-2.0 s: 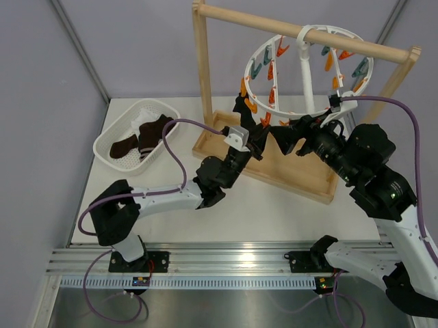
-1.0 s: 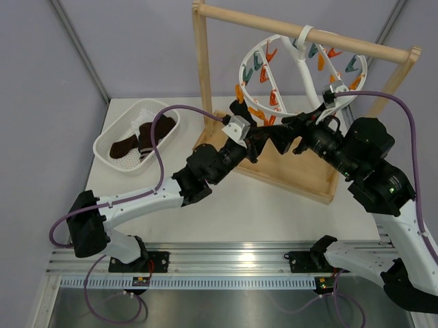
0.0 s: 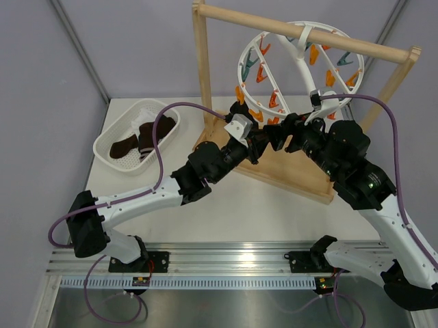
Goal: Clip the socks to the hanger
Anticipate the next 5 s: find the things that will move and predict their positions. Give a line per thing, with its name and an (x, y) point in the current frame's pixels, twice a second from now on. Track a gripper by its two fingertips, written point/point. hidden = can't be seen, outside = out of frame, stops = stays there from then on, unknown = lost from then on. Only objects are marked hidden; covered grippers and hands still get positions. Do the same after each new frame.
round white hanger with coloured clips: (301, 70) (301, 70) (302, 71) (301, 72) (303, 72) (305, 70) (308, 67) stops
robot's left gripper: (271, 132)/(274, 134) (273, 133)/(275, 135) (274, 133)/(276, 135) (275, 134)/(277, 136) (276, 134)/(279, 137) (260, 145)/(278, 161) (205, 145)/(227, 147) (171, 145)/(194, 140) (152, 139)/(174, 131) (135, 140)/(154, 132) (127, 147)/(145, 137)
robot's right gripper: (266, 125)/(283, 121) (266, 124)/(279, 121) (268, 122)/(279, 120) (267, 121)/(279, 119) (272, 119)/(280, 119) (275, 120)/(282, 120) (271, 121)/(278, 120) (275, 120)/(282, 120) (274, 120)/(281, 119) stops

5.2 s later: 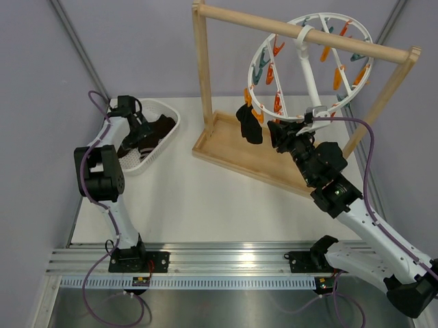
black sock: (155, 133) (155, 133) (155, 133) (155, 133) (155, 133) (155, 133) (155, 133) (155, 133) (153, 133) (157, 129) (164, 125)
brown sock with white stripes: (154, 135) (154, 135) (154, 135) (134, 135) (128, 147) (129, 151) stops
robot's left gripper: (132, 147)/(148, 137) (139, 140)/(153, 130) (144, 138)/(150, 135) (131, 132)/(132, 132) (114, 142)/(122, 136) (129, 133)/(141, 126) (139, 140)/(149, 135) (143, 141)/(147, 138) (144, 138)/(144, 138) (134, 113)/(134, 113) (158, 116)/(159, 116)

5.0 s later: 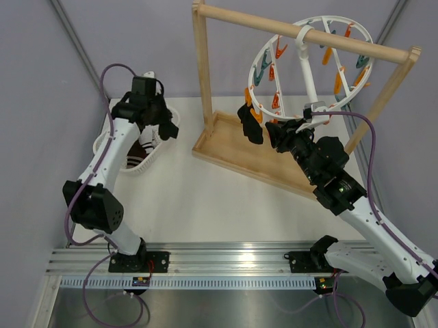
black sock: (165, 125) (201, 187) (190, 203) (194, 204) (216, 205) (225, 211) (229, 214) (230, 214) (233, 212) stops
robot's left gripper: (167, 118)/(168, 118) (194, 177)/(196, 177) (153, 182)/(178, 179) (177, 196)/(198, 190) (217, 194)/(238, 200) (202, 198)/(225, 200) (200, 212)/(222, 210) (196, 192)/(218, 190) (206, 214)/(227, 212) (189, 186)/(210, 184) (207, 213)/(228, 212)

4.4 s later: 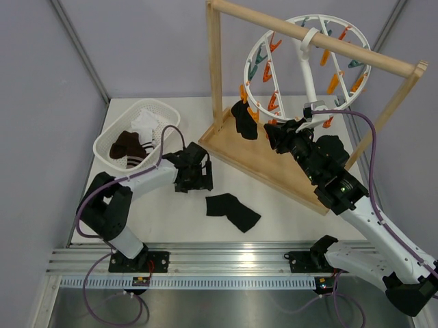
black sock: (245, 120) (246, 121) (246, 121) (247, 122) (250, 125) stops
black sock: (233, 210) (233, 210) (238, 209) (238, 209) (241, 209) (232, 203) (224, 198) (220, 196) (212, 205) (205, 206) (205, 206)
robot's left gripper: (188, 192)/(210, 189) (207, 211)/(229, 210) (206, 199)/(227, 199) (203, 196)/(224, 195) (203, 210)/(218, 206) (214, 201)/(214, 201) (184, 173)/(206, 174) (219, 195)/(237, 194) (205, 212)/(225, 215) (187, 192)/(205, 190) (192, 194)/(202, 191)

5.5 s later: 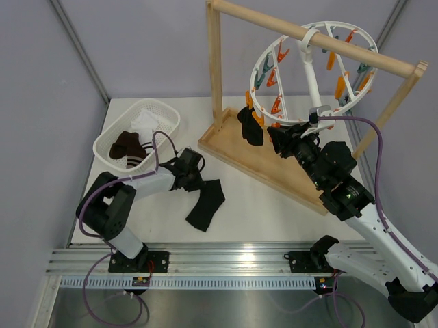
black sock: (206, 204) (207, 202) (210, 191) (229, 172) (247, 167) (261, 166) stops
round white hanger with coloured clips: (314, 73) (314, 73) (313, 74) (310, 74) (308, 74) stops
robot's left gripper: (200, 188)/(203, 187) (203, 189)/(203, 189) (212, 172)/(212, 172) (227, 161)/(227, 161) (250, 149)/(250, 149) (262, 151)/(262, 151) (264, 150)/(264, 150) (265, 148)/(265, 149) stops

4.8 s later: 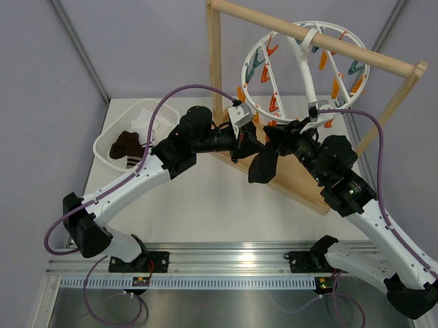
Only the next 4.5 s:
black sock: (264, 165) (261, 164) (259, 165) (255, 172) (240, 188) (224, 202) stops
robot's left gripper: (266, 148)/(266, 148) (266, 144)/(266, 144) (263, 147)/(263, 147) (262, 147)/(262, 147) (239, 179)/(239, 179) (219, 203)/(219, 203) (217, 193)/(228, 196) (215, 193)/(224, 197) (217, 199)/(223, 201) (221, 203)/(222, 204)

